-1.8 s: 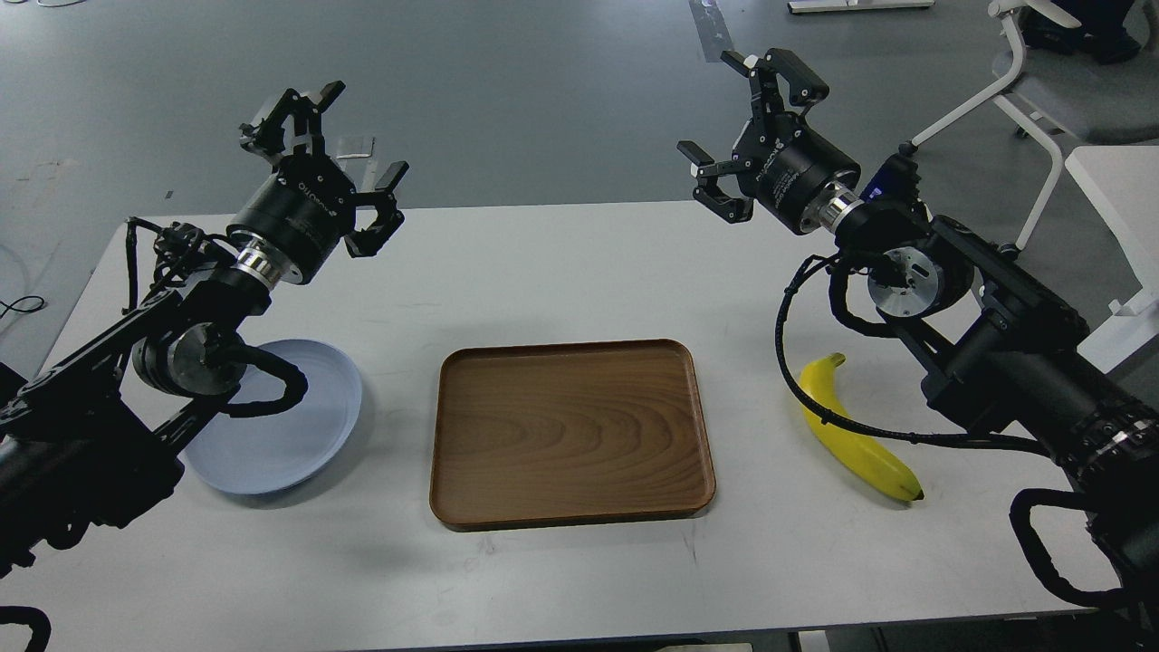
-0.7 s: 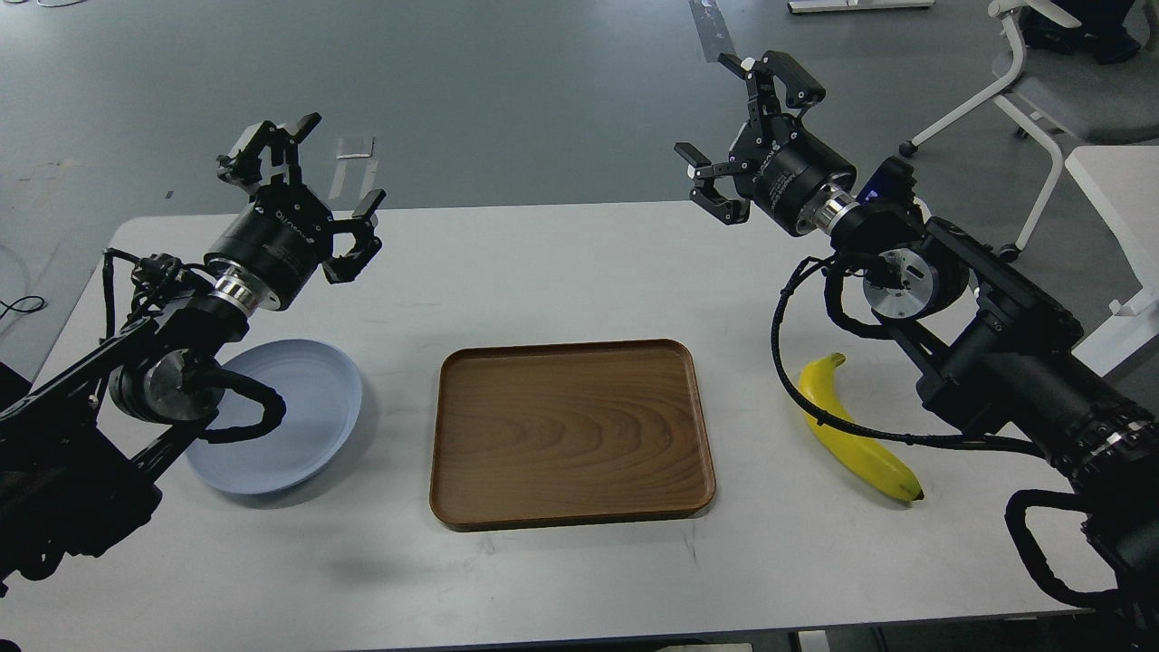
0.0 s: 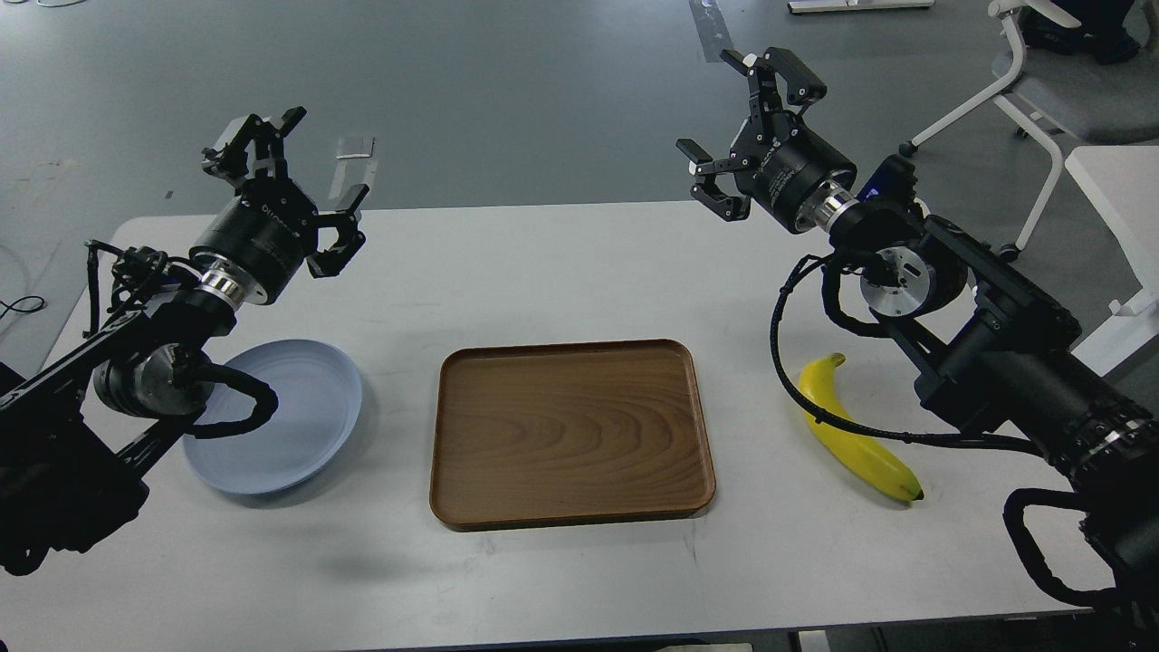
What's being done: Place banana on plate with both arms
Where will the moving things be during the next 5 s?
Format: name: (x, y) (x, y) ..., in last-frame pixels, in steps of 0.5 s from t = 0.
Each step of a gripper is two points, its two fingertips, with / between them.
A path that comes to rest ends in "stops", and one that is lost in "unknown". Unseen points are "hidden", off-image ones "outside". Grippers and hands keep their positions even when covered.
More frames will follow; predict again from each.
light blue plate: (273, 417) (273, 417) (273, 417) (273, 417) (273, 417) (272, 422) (298, 415) (404, 363) (531, 401) (562, 420) (563, 422)
robot's left gripper: (291, 107)/(353, 176) (360, 185)/(321, 206) (264, 337)/(204, 333) (213, 393)/(150, 394) (201, 421)/(159, 422) (195, 415)/(195, 415) (202, 401)/(202, 401) (357, 308)/(357, 308) (508, 346)/(508, 346) (529, 364)/(512, 350) (542, 191)/(497, 200)
robot's right gripper: (731, 52)/(687, 133) (738, 51)/(694, 132) (741, 53)/(697, 132) (743, 48)/(699, 128) (743, 48)/(699, 129) (745, 55)/(701, 134) (751, 55)/(706, 134) (765, 48)/(719, 127) (787, 42)/(740, 121) (794, 39)/(746, 119) (770, 75)/(756, 152)

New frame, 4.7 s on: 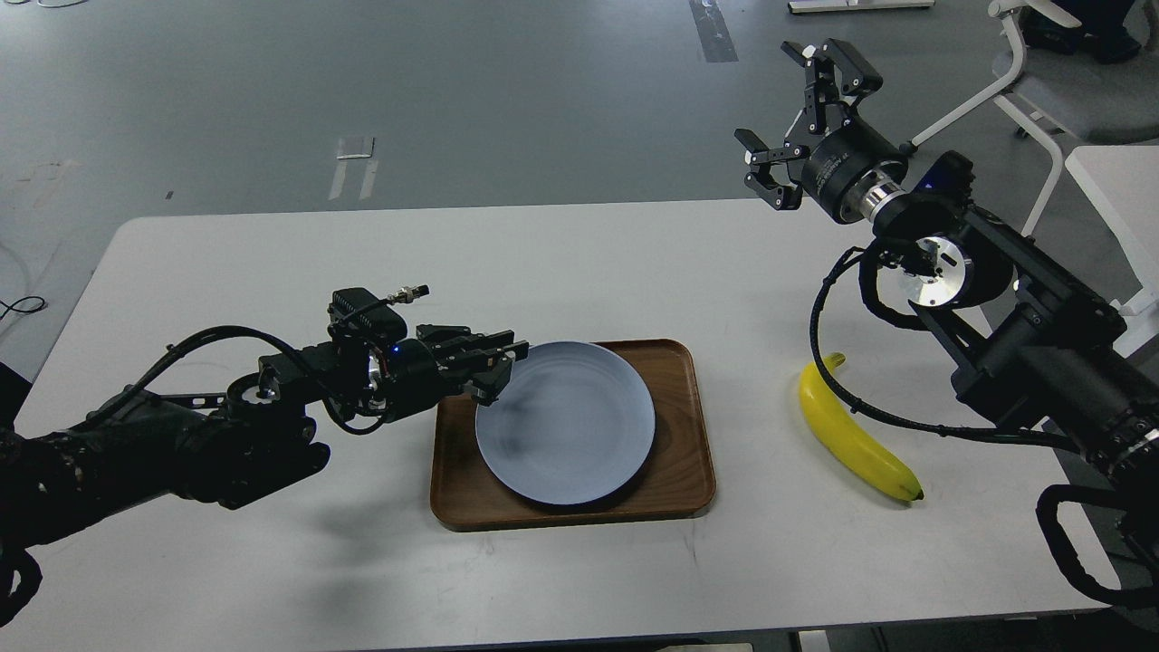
yellow banana: (851, 436) (851, 436) (851, 436) (851, 436) (849, 436) (844, 433) (821, 408) (651, 364) (614, 367) (604, 381) (594, 395)
robot's left gripper: (540, 358)/(494, 326) (493, 59)/(473, 110) (396, 33)/(405, 110) (396, 11)/(420, 95) (400, 49)/(424, 129) (389, 57)/(411, 134) (399, 81)/(415, 154) (395, 83)/(411, 157) (396, 91)/(412, 163) (398, 107)/(411, 177) (396, 111)/(408, 181)
robot's right gripper: (792, 44)/(746, 124) (742, 191)/(784, 215) (795, 395)/(842, 359) (806, 444)/(852, 412) (816, 442)/(861, 411) (810, 436)/(810, 436) (795, 402)/(795, 402) (622, 359)/(622, 359) (592, 366)/(592, 366) (568, 376)/(568, 376) (571, 396)/(571, 396)

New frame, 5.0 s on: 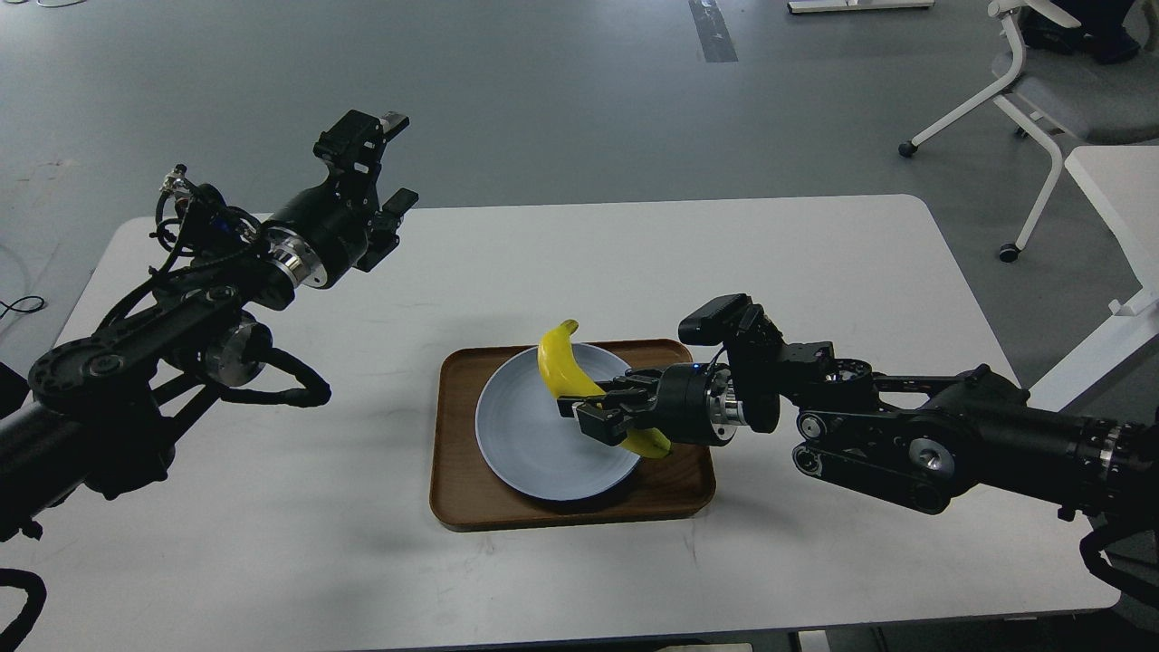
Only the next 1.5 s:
yellow banana: (592, 397) (582, 401) (572, 406) (569, 418)
robot's right gripper: (570, 397)/(570, 397) (565, 410)/(565, 410) (540, 418)/(552, 405) (550, 417)/(592, 376)

